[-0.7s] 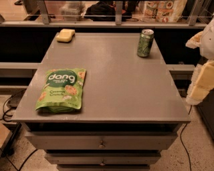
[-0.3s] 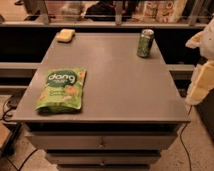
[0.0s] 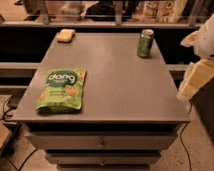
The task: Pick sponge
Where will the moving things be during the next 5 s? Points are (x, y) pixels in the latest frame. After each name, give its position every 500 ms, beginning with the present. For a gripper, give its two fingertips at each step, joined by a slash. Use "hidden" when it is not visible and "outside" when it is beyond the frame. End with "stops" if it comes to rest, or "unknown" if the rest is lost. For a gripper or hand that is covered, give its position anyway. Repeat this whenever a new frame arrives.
robot gripper: (181, 97)/(182, 43) (170, 93)/(174, 42) (154, 88)/(160, 40) (136, 81)/(144, 38) (117, 75)/(128, 35) (100, 67)/(114, 33) (92, 63)/(108, 32) (86, 60)/(103, 31) (77, 55)/(96, 29) (71, 52)/(91, 28) (70, 50)/(90, 28)

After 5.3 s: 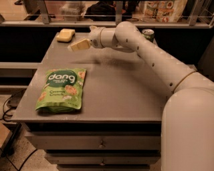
robot gripper: (69, 48)/(90, 27) (66, 47)/(88, 27) (63, 46)/(87, 27) (59, 44)/(84, 28) (54, 42)/(79, 28) (52, 42)/(76, 29) (51, 41)/(75, 29) (51, 41)/(74, 30) (51, 40)/(74, 30) (56, 39)/(67, 31) (59, 37)/(67, 30)

